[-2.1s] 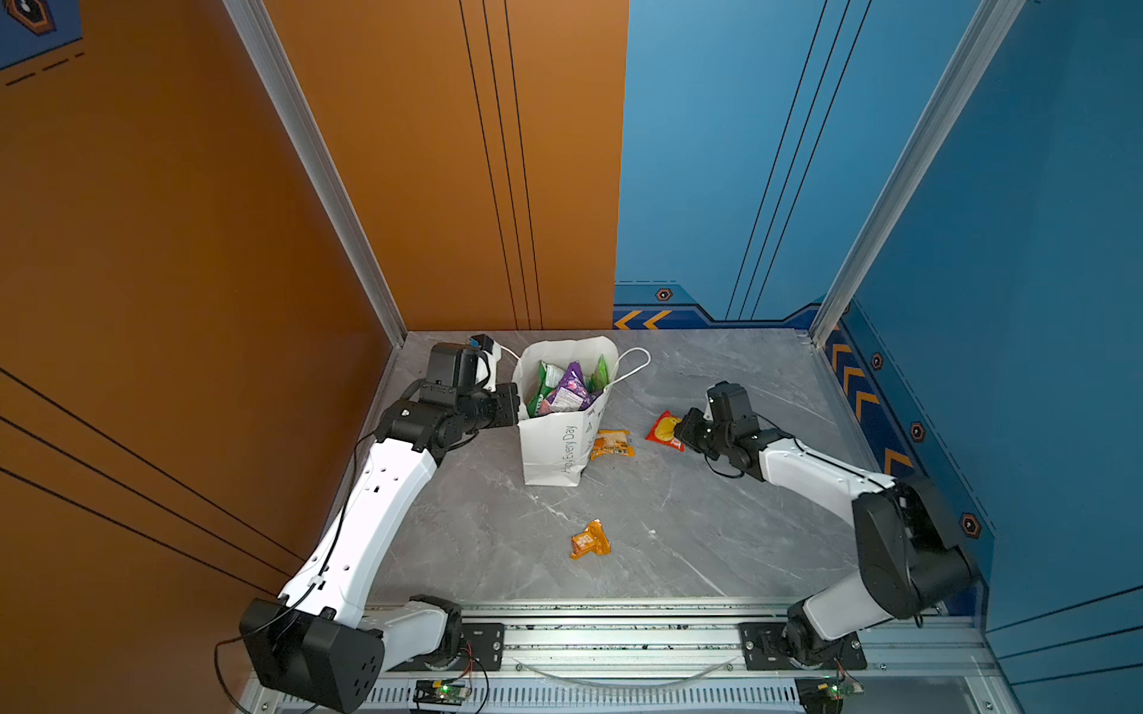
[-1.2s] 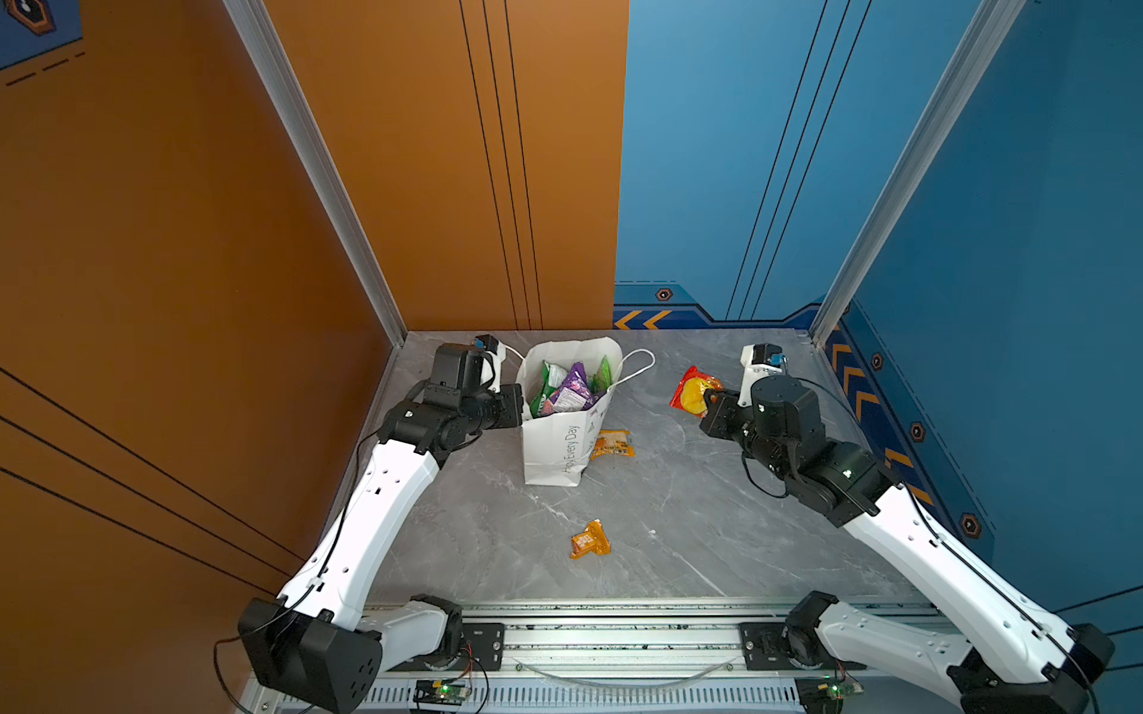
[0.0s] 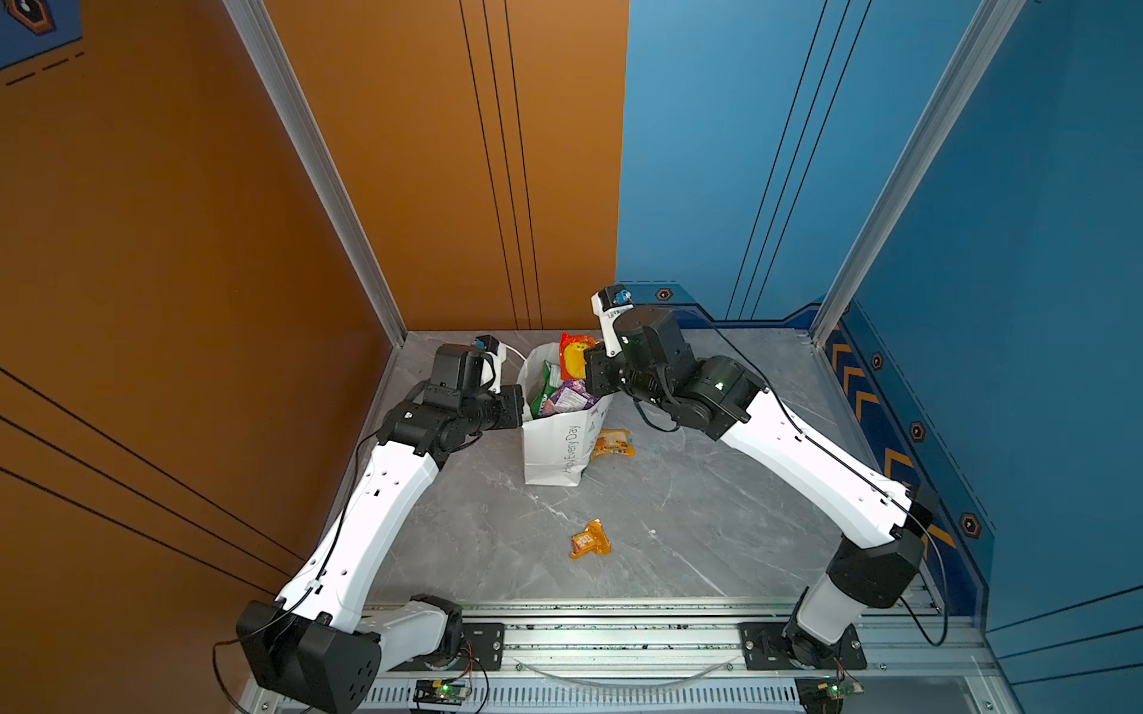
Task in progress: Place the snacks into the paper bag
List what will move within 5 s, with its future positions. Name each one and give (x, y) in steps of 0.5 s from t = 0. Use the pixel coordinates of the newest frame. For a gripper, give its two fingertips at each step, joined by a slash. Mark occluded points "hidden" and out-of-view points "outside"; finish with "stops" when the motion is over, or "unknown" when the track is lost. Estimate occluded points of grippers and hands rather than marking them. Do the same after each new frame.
red and yellow snack packet: (579, 359) (563, 373) (549, 383) (541, 387) stops
robot's right gripper: (586, 353)/(587, 353) (570, 365)/(571, 365) (555, 376)/(556, 376) (544, 383)/(546, 382) (539, 382)/(552, 379) (559, 363)/(578, 357) (627, 396)/(648, 390) (678, 440)/(698, 449) (648, 454)/(666, 469) (623, 446)/(639, 460) (619, 443)/(632, 455)

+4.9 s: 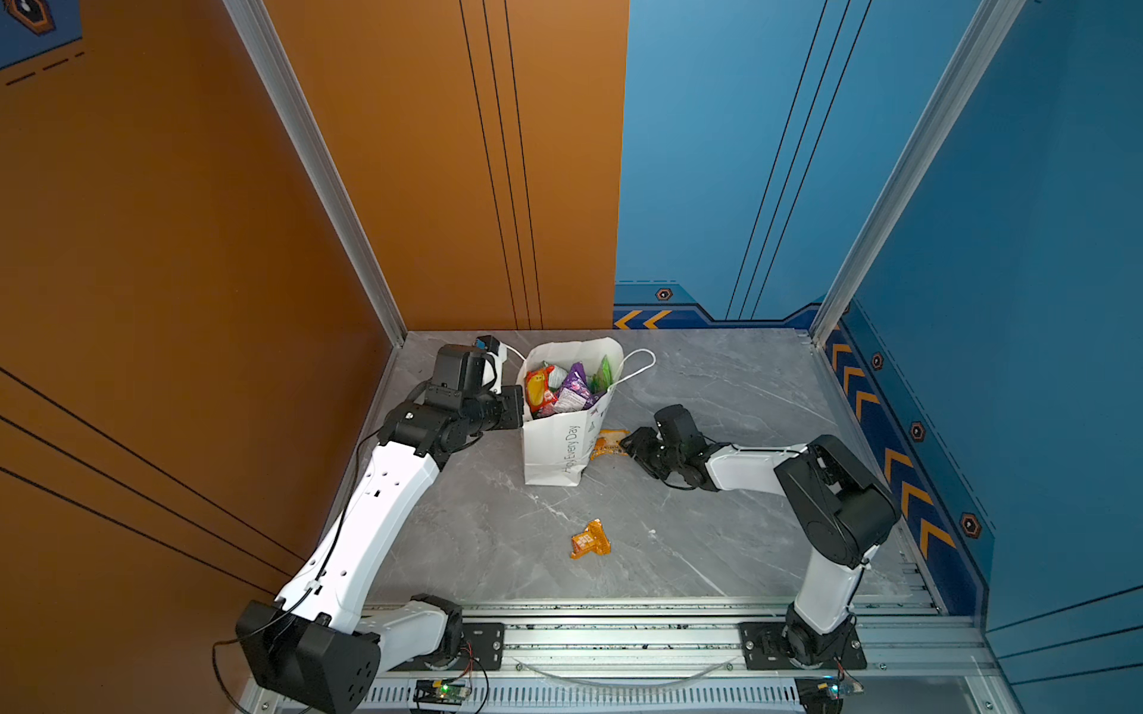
orange snack packet: (611, 443) (607, 439) (613, 446) (623, 455) (639, 464) (660, 432) (657, 390) (612, 367) (573, 356) (561, 371) (556, 377)
robot's right gripper: (621, 444)/(635, 457) (616, 442)/(621, 447) (623, 449)/(624, 450) (637, 456)/(638, 457) (650, 468)/(651, 468) (672, 451)/(673, 451) (675, 392)/(676, 392) (622, 363)/(623, 363) (584, 361)/(586, 360) (572, 371)/(573, 371) (561, 377)/(562, 377)

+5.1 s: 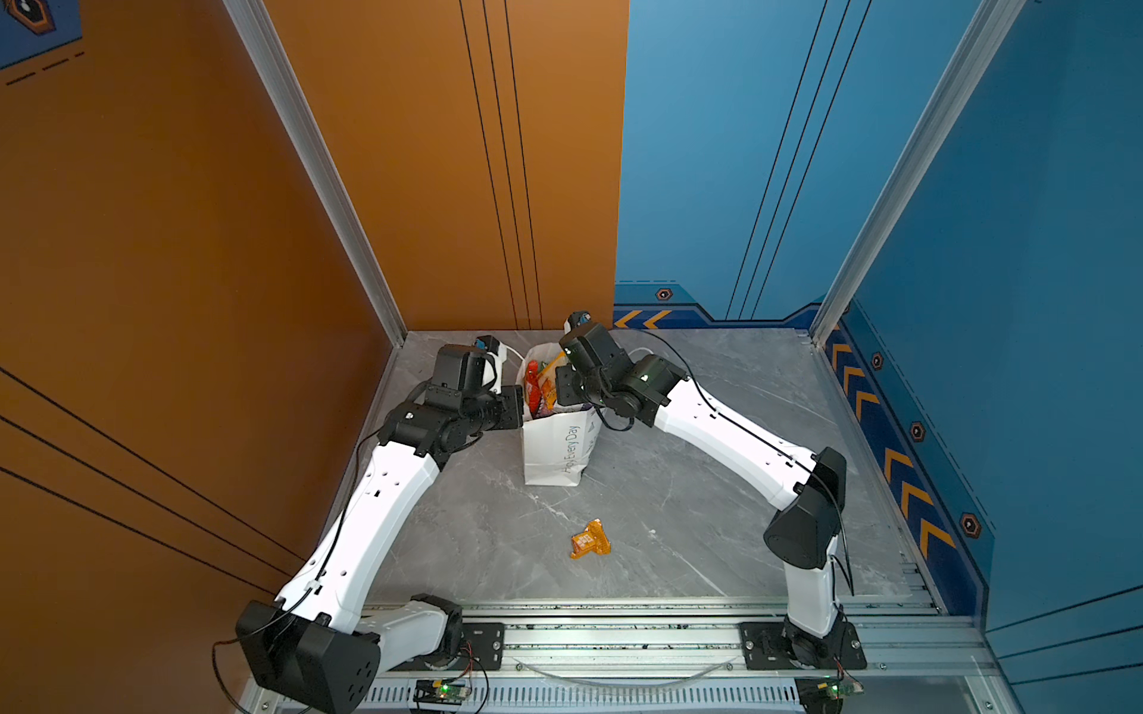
small orange snack packet: (589, 539) (589, 539) (589, 539) (589, 539) (589, 539) (589, 540) (588, 544) (586, 546) (584, 553) (582, 553) (589, 509)
robot's right gripper: (566, 377)/(567, 377) (557, 381)/(572, 378) (568, 387)/(592, 380) (595, 452)/(618, 440) (595, 510)/(619, 486) (590, 560)/(603, 526) (587, 567)/(594, 531) (580, 556)/(586, 523) (582, 556)/(585, 539) (581, 553)/(584, 538) (586, 510)/(591, 495)

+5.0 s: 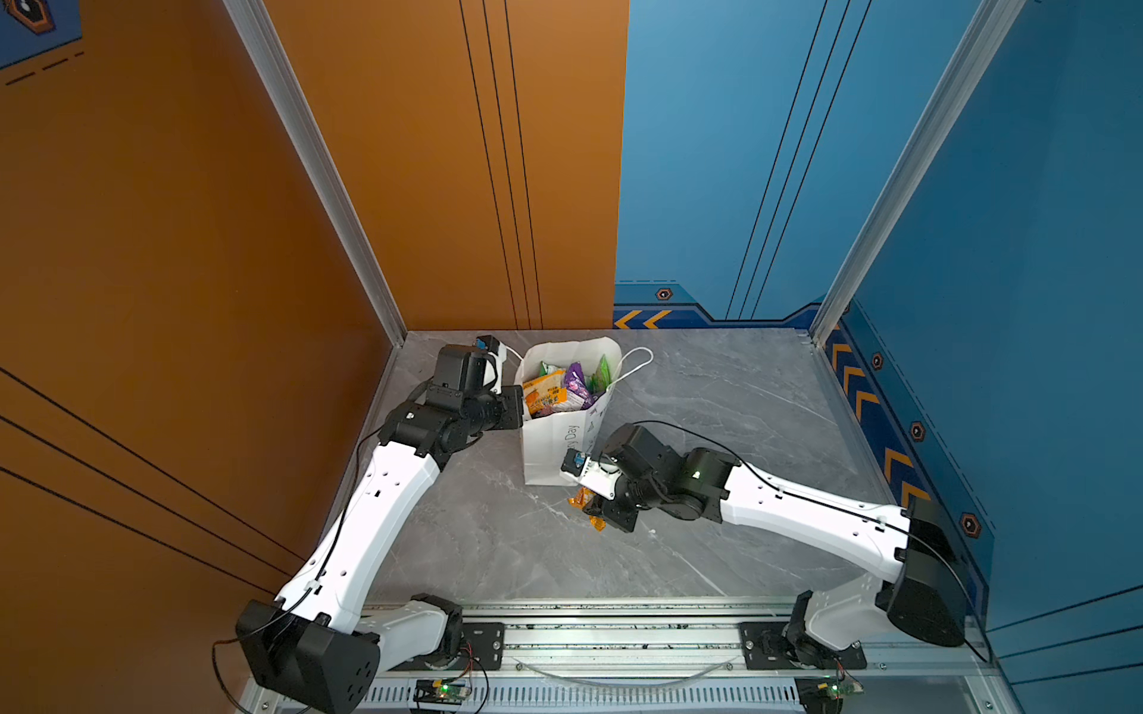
white paper bag: (564, 412) (564, 412) (564, 412) (564, 412) (564, 412) (564, 412) (564, 412) (564, 412) (562, 413) (557, 414) (611, 410)
orange snack packet: (548, 391) (548, 391) (548, 391) (548, 391) (548, 392) (548, 393) (548, 393) (548, 393) (546, 395) (539, 400) (587, 404)
small orange snack packet: (589, 509) (579, 444) (555, 380) (545, 375) (543, 384) (541, 389) hidden hidden hidden (555, 432) (610, 426)
robot's left gripper: (520, 402)/(521, 402) (520, 402)/(521, 402) (520, 402)/(522, 402) (521, 402)/(523, 402) (521, 402)/(523, 402) (521, 402)/(523, 402) (521, 402)/(523, 402) (521, 402)/(523, 402) (523, 403)/(524, 403) (527, 406)/(529, 406) (568, 410)/(570, 410)
robot's right gripper: (586, 510)/(591, 495) (581, 442)/(590, 428) (553, 385)/(565, 372) (541, 376)/(553, 366) (540, 379)/(560, 365) (558, 373)/(583, 359) (600, 370)/(629, 362) (607, 376)/(628, 374) (602, 375)/(608, 374) (578, 384)/(579, 383) (641, 373)/(642, 373)

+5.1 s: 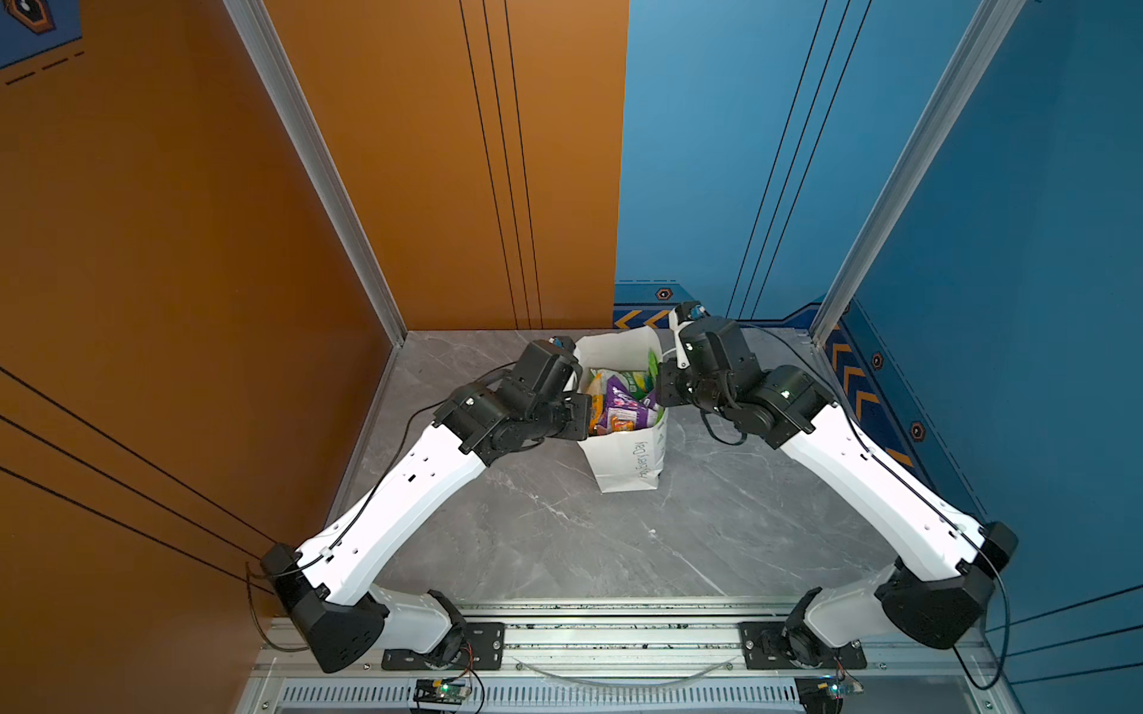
white paper bag: (621, 409) (648, 443) stops
orange snack packet: (597, 405) hidden (627, 423) stops
small orange snack packet: (621, 425) (648, 457) stops
robot's left gripper: (582, 413)/(583, 414) (617, 441)/(619, 442) (600, 428)/(631, 433) (587, 422)/(631, 435) (525, 423)/(572, 439) (453, 449)/(508, 442) (431, 463)/(480, 445) (441, 441)/(489, 435) (449, 441)/(493, 441) (437, 430)/(481, 424) (439, 433)/(482, 428)
robot's right gripper: (660, 371)/(661, 371) (679, 405)/(680, 405) (670, 395)/(688, 395) (673, 392)/(700, 390) (710, 403)/(735, 396) (766, 435)/(825, 436) (779, 452)/(836, 464) (771, 455)/(824, 467) (749, 452)/(798, 454) (740, 438)/(784, 440) (747, 426)/(792, 432)

